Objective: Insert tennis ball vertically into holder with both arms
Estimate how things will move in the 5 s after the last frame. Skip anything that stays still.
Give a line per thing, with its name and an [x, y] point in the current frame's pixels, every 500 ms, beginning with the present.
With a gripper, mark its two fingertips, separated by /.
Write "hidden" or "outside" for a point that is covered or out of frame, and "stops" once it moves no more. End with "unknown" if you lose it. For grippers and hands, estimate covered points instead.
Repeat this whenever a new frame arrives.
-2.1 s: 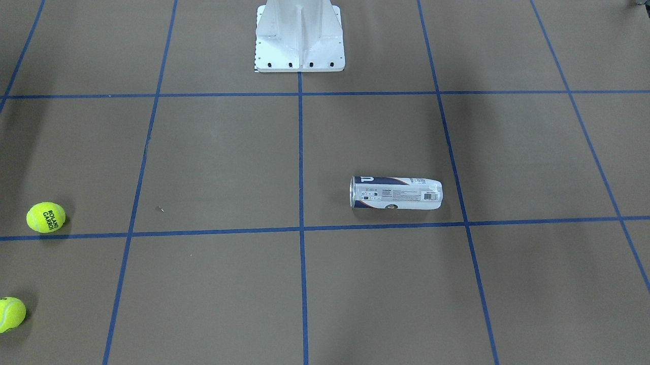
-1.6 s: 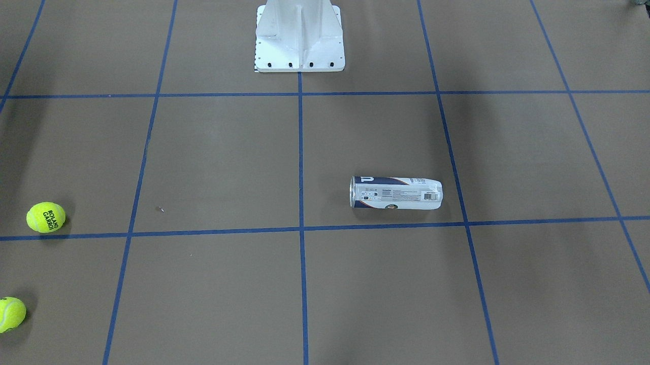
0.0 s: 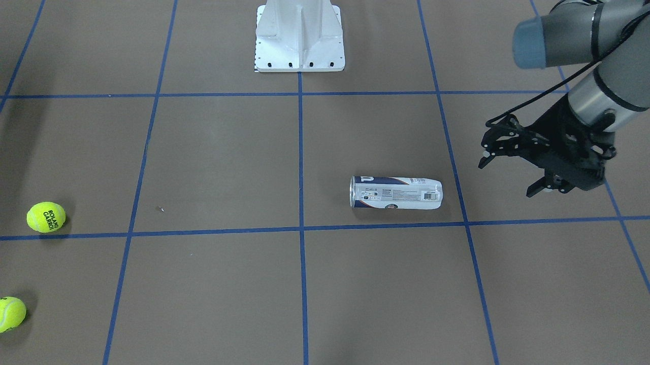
robot's left gripper: [528, 191]/[484, 165] [463, 197]/[427, 164] [396, 190]/[375, 154] [354, 194]/[342, 160] [347, 193]/[339, 161] [347, 197]/[344, 165] [355, 206]/[353, 175] stops

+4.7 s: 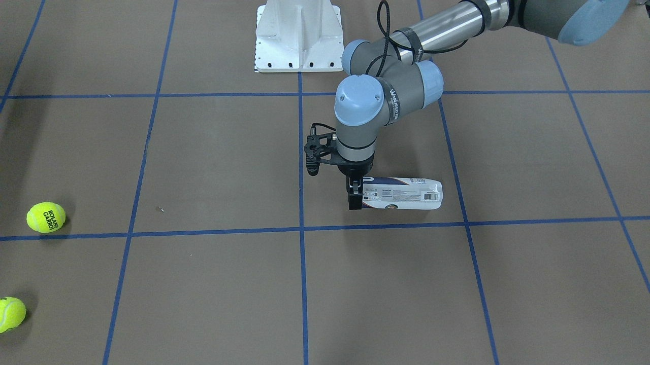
clear tennis ball can: [396, 193] [396, 193] [397, 193] [397, 194] [397, 196] [394, 192] [379, 186] [342, 175] [308, 165] [301, 164] [310, 164]
robot's left gripper: [354, 206]/[353, 175] [354, 206]/[353, 175] [352, 209]/[352, 179] [352, 210]/[351, 181] [352, 210]/[352, 183] [351, 210]/[350, 184] [335, 196]/[331, 169] [302, 177]/[290, 150] [298, 172]/[276, 142] [307, 166]/[284, 134] [321, 165]/[299, 134]

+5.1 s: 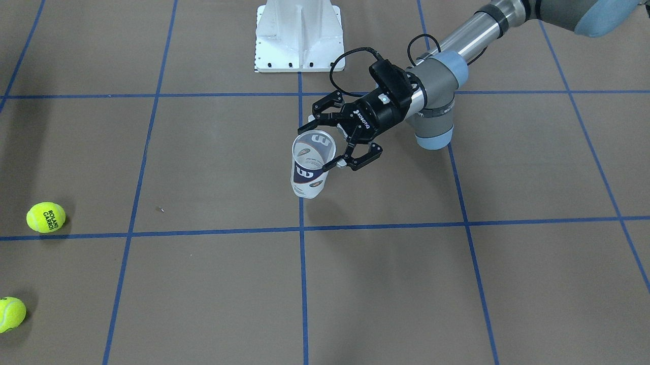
clear tennis ball can: [312, 164] [317, 173] [323, 181] [325, 183] [324, 181] stops
robot's left gripper: [322, 166]/[300, 134] [330, 179]/[307, 149] [334, 186]/[311, 157] [334, 186]/[311, 157] [334, 184]/[311, 156] [331, 182]/[309, 154] [331, 183]/[309, 154] [332, 183]/[310, 155] stops

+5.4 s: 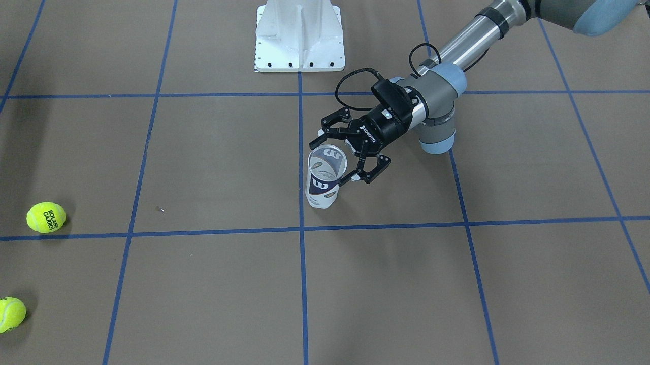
robot's left gripper: [337, 181]/[311, 148] [339, 180]/[312, 146] [336, 175]/[310, 141] [333, 170]/[307, 135] [344, 168]/[315, 133] [385, 166]/[356, 132] [406, 177]/[378, 147] [392, 177]/[368, 148] [383, 174]/[360, 144] stops
robot's right gripper: outside outside outside outside outside outside outside outside outside outside [24, 180]/outside

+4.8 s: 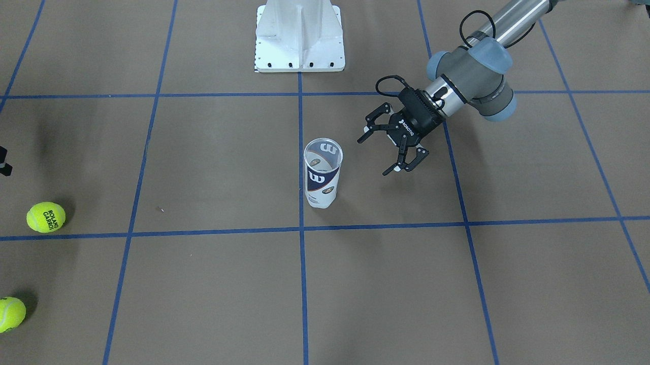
robot's left gripper: [383, 173]/[360, 144] [383, 175]/[360, 145] [384, 176]/[361, 147] [384, 177]/[362, 148] [385, 178]/[363, 149] [385, 178]/[363, 149] [385, 177]/[363, 148] [386, 177]/[364, 148] [386, 178]/[363, 149] [370, 179]/[349, 150] [359, 180]/[338, 152]
robot's right gripper: [9, 172]/outside [43, 191]/outside [58, 200]/[14, 207] [61, 206]/[17, 214] [65, 211]/[22, 220] [66, 212]/[23, 220] [66, 214]/[24, 222] [64, 217]/[33, 223] [65, 225]/[33, 233] [67, 222]/[34, 232] [69, 217]/[35, 227]

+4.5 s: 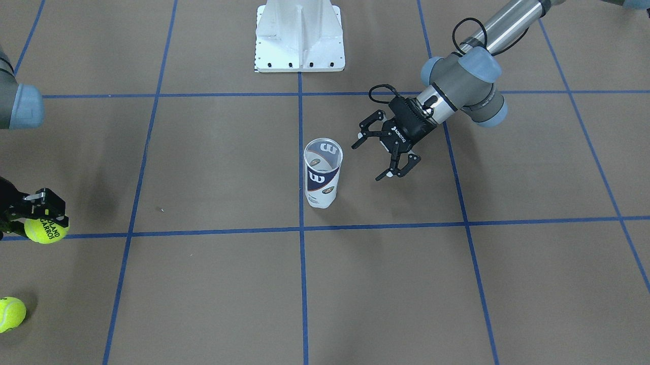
yellow tennis ball with black lettering: [46, 227] [53, 222] [60, 216] [68, 211] [78, 207] [82, 205] [86, 204] [91, 201] [98, 197] [99, 195] [112, 191]
robot's left gripper: [369, 179]/[348, 150] [358, 181]/[337, 152] [348, 181]/[327, 153] [339, 182]/[319, 155] [342, 187]/[320, 160] [337, 188]/[316, 162] [335, 190]/[313, 164] [336, 193]/[314, 167] [335, 194]/[312, 168] [331, 198]/[308, 172] [329, 199]/[305, 173]
robot's right gripper: [67, 222]/[34, 232] [69, 216]/[35, 227] [77, 211]/[44, 222] [88, 209]/[55, 220] [98, 204]/[66, 216] [104, 202]/[71, 214] [106, 202]/[74, 214] [112, 198]/[79, 211] [118, 194]/[85, 206] [119, 193]/[87, 205] [123, 192]/[91, 205]

